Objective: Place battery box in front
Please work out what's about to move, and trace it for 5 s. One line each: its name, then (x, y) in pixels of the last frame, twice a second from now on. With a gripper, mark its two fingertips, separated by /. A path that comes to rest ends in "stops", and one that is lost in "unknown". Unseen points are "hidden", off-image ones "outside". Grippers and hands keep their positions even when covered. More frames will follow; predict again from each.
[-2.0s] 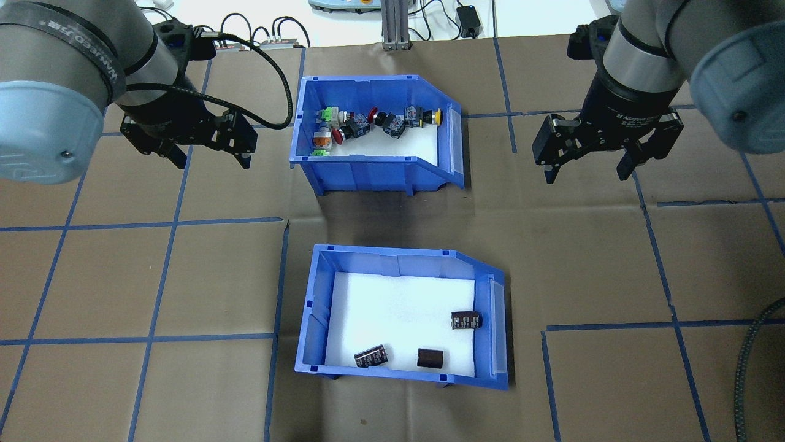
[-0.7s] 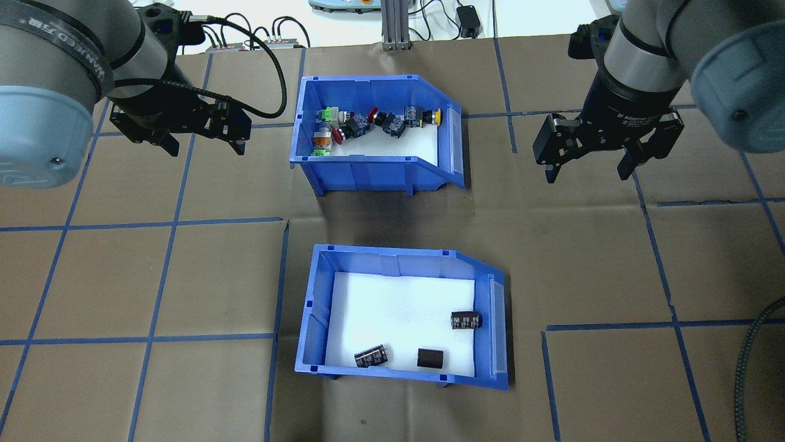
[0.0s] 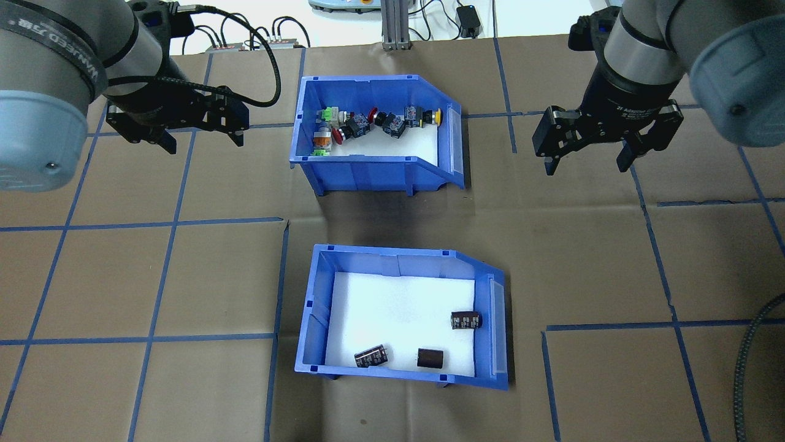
blue bin with colored push buttons: (378, 134) (378, 134) (378, 134) (378, 134) (378, 134) (378, 134) (378, 134) (378, 134) (378, 134) (379, 131) (393, 115)
robot's left gripper: (177, 147)/(239, 140) (179, 178)/(239, 156) (201, 281)/(240, 228) (271, 349)/(290, 288) (315, 370)/(323, 308) (345, 386)/(347, 323) (361, 396)/(362, 334) (381, 401)/(380, 340) (380, 406)/(380, 353) (383, 386)/(383, 372) (390, 368)/(390, 368)
robot's right gripper: (551, 170)/(619, 167) (539, 152)/(602, 149) (504, 126)/(558, 110) (444, 126)/(477, 91) (372, 148)/(386, 106) (352, 157)/(358, 114) (352, 166)/(357, 125) (355, 181)/(360, 143) (350, 177)/(353, 156) (354, 163)/(354, 161) (362, 144)/(362, 144)

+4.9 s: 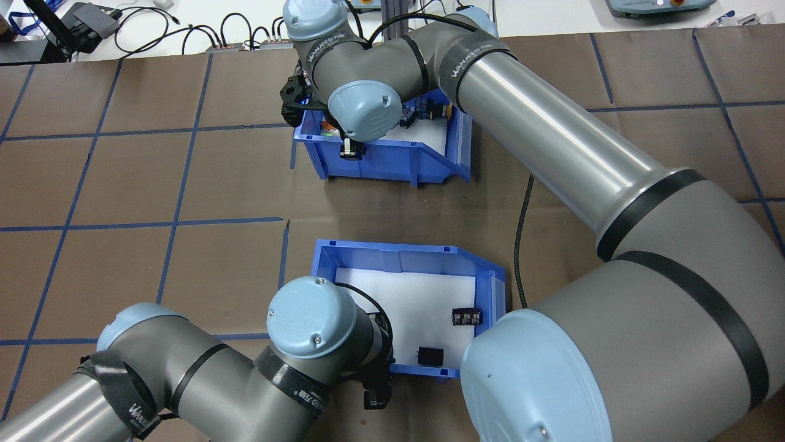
blue bin with black batteries: (405, 311) (402, 295) (372, 268) (342, 214) (363, 153) (384, 132) (395, 128) stops
blue bin with colored push buttons: (384, 123) (436, 77) (522, 46) (619, 59) (649, 120) (651, 147) (648, 159) (647, 165) (634, 195) (595, 235) (536, 262)
robot's left gripper: (389, 371)/(389, 371) (392, 358)/(392, 358) (360, 332)/(360, 332) (325, 276)/(325, 276) (345, 198)/(345, 198) (376, 164)/(376, 164) (379, 180)/(381, 141) (353, 171)/(358, 129) (296, 145)/(324, 101) (211, 127)/(272, 108) (168, 111)/(232, 114)
robot's right gripper: (361, 150)/(361, 150) (398, 103)/(398, 103) (502, 66)/(502, 66) (613, 83)/(613, 83) (654, 156)/(654, 156) (652, 200)/(652, 200) (651, 206)/(651, 206) (650, 209)/(650, 209) (644, 241)/(644, 241) (600, 288)/(600, 288) (527, 317)/(527, 317)

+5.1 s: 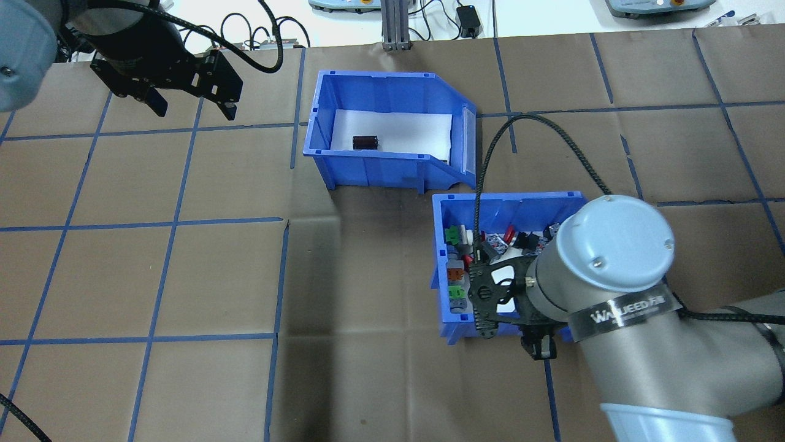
blue bin with colored push buttons: (529, 265) (469, 274) (450, 280) (445, 284) stops
robot's left gripper: (167, 110)/(231, 115) (152, 112)/(218, 119) (137, 114)/(205, 123) stops
robot's right gripper: (517, 320)/(517, 320) (450, 329)/(450, 329) (429, 348)/(428, 319) (428, 361)/(425, 304) (465, 330)/(467, 268) (559, 250)/(590, 192) (586, 200)/(649, 174) (571, 148)/(638, 141) (544, 123)/(608, 120) stops

